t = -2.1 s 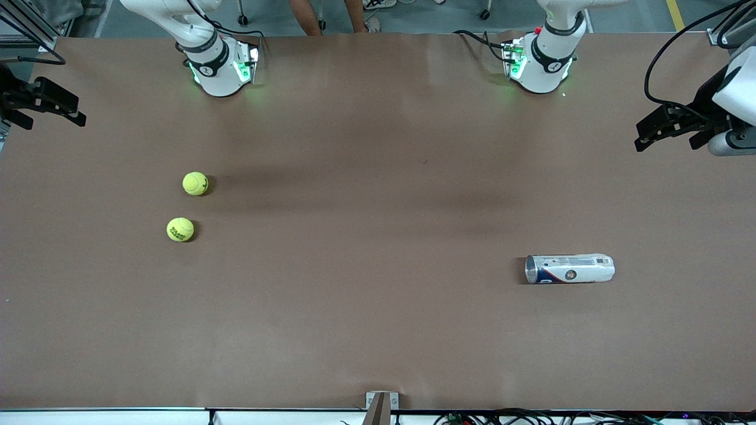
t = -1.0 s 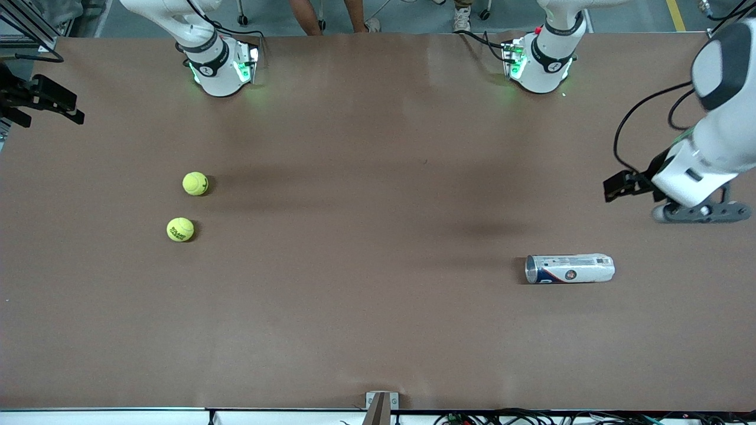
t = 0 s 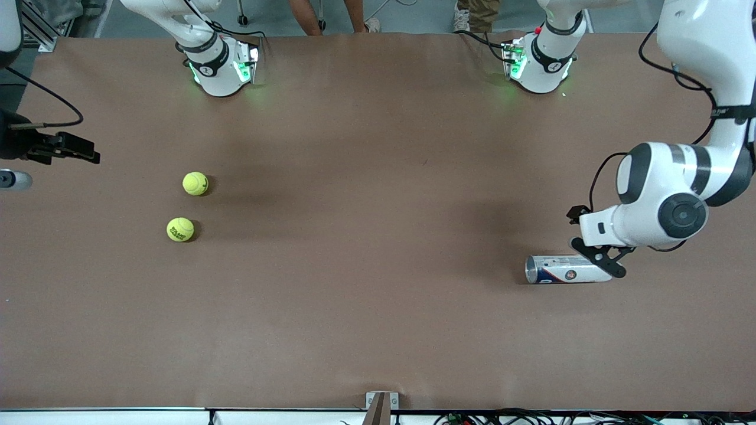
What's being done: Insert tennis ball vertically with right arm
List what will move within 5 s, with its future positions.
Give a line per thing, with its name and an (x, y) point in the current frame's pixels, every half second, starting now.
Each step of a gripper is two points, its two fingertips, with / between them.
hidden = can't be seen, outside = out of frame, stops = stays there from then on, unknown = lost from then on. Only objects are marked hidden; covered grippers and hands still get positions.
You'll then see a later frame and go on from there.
white tennis ball can: (569, 269) (569, 269) (569, 269) (569, 269) (569, 270) (570, 272) (572, 275) (572, 275) (571, 275) (539, 271) (499, 266)
robot's left gripper: (574, 222)/(604, 243) (569, 232)/(593, 258) (564, 241)/(584, 270) (567, 248)/(585, 277) (565, 251)/(581, 279) (563, 256)/(578, 285) (568, 262)/(581, 289) (569, 266)/(580, 290) (570, 268)/(580, 290) (545, 266)/(554, 288) (514, 262)/(521, 283)
robot's right gripper: (54, 160)/(98, 159) (88, 174)/(127, 178) (130, 175)/(164, 180) (163, 177)/(192, 181) (174, 181)/(202, 185) (180, 178)/(208, 182) (184, 180)/(210, 185) (190, 178)/(208, 181) (183, 179)/(202, 183) (176, 178)/(195, 183) (177, 176)/(197, 183)

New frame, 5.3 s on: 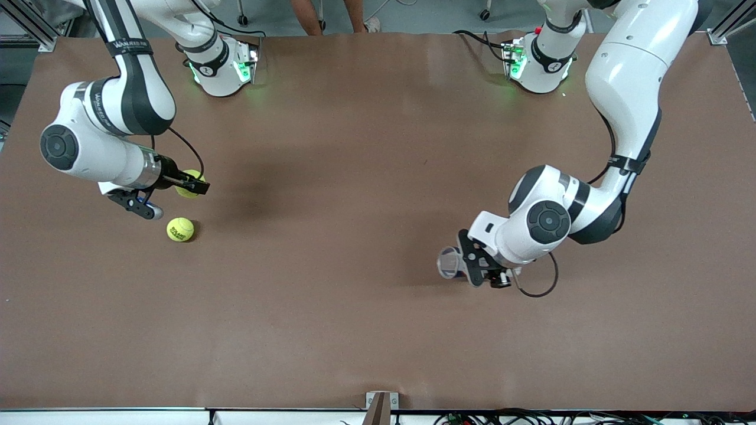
yellow tennis ball: (191, 184) (209, 183) (251, 191) (286, 211) (305, 216) (324, 220) (343, 224) (343, 227) (343, 230) stops
white tennis ball can: (472, 263) (424, 263) (387, 261) (365, 253) (361, 248) (356, 242) (352, 237) stops
robot's left gripper: (478, 255)/(485, 277) (426, 257)/(434, 280) (388, 260)/(396, 281) (361, 252)/(370, 272) (346, 246)/(358, 264) (338, 238)/(351, 256) stops
robot's right gripper: (188, 177)/(207, 186) (206, 176)/(223, 189) (251, 182)/(266, 200) (287, 201)/(299, 222) (305, 215)/(314, 238) (327, 219)/(334, 244) (347, 213)/(355, 237) (345, 215)/(353, 239) (344, 216)/(353, 245) (332, 220)/(342, 255) (262, 221)/(283, 250)

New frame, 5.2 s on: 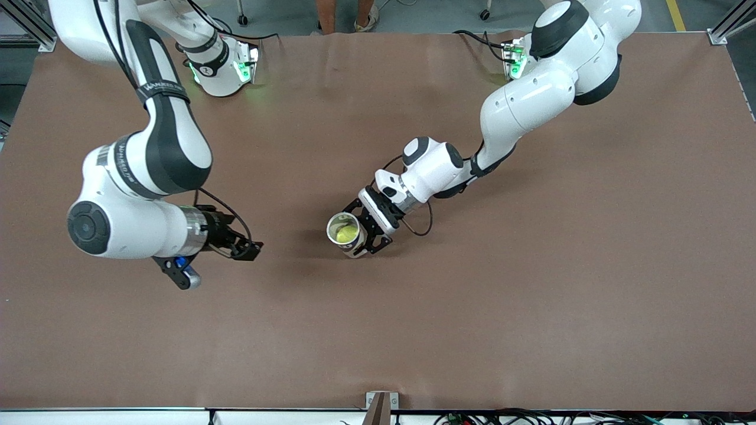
yellow tennis ball: hidden (180, 229) (180, 229) (180, 229) (180, 229) (180, 229) (177, 228) (207, 221) (238, 215) (273, 208) (309, 207)
robot's right gripper: (235, 220)/(260, 245) (183, 214)/(215, 227) (156, 215)/(189, 219) (147, 226)/(179, 226) (159, 231)/(189, 231) (161, 230)/(189, 231) (167, 228)/(187, 229) (174, 224)/(193, 230) (223, 210)/(240, 224) (269, 199)/(281, 220) (307, 196)/(315, 220)

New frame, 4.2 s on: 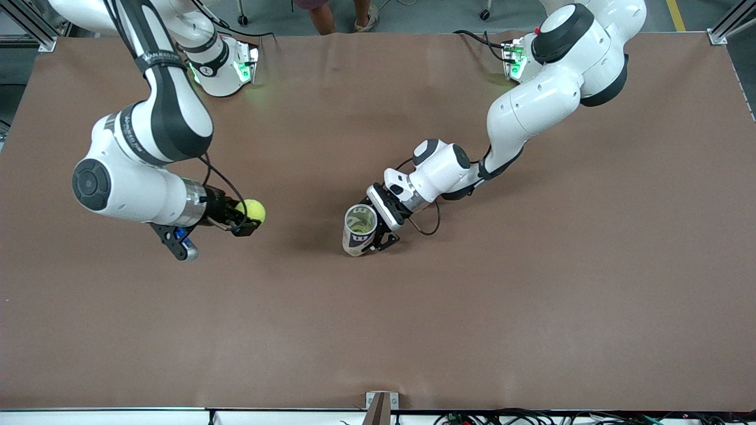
yellow tennis ball: (250, 214) (285, 205) (322, 209) (335, 212) (347, 215) (351, 217) (348, 219) stops
robot's left gripper: (348, 229)/(361, 251) (348, 229)/(361, 251) (347, 228)/(360, 250) (346, 227)/(359, 249) (344, 225)/(357, 246) (344, 225)/(357, 247) (344, 225)/(357, 246) (344, 225)/(357, 246) (345, 222)/(359, 246) (347, 219)/(363, 245) (367, 222)/(381, 249)
robot's right gripper: (241, 207)/(257, 223) (279, 196)/(290, 218) (319, 198)/(326, 222) (341, 200)/(346, 225) (353, 203)/(358, 227) (345, 208)/(352, 230) (339, 204)/(349, 237) (289, 209)/(307, 240) (193, 214)/(225, 231) (107, 212)/(147, 214) (78, 205)/(120, 206)

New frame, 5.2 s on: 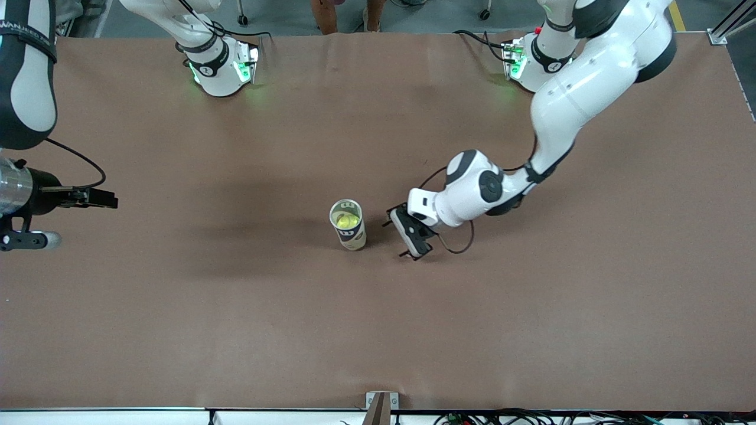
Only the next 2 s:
robot's left gripper: (386, 227)/(401, 254) (467, 240)/(494, 265) (580, 235)/(621, 251) (653, 203)/(706, 211) (681, 156)/(739, 155)
robot's right gripper: (71, 203)/(114, 203) (53, 198)/(97, 199) (59, 198)/(104, 199) (48, 185)/(94, 186) (39, 149)/(87, 149)

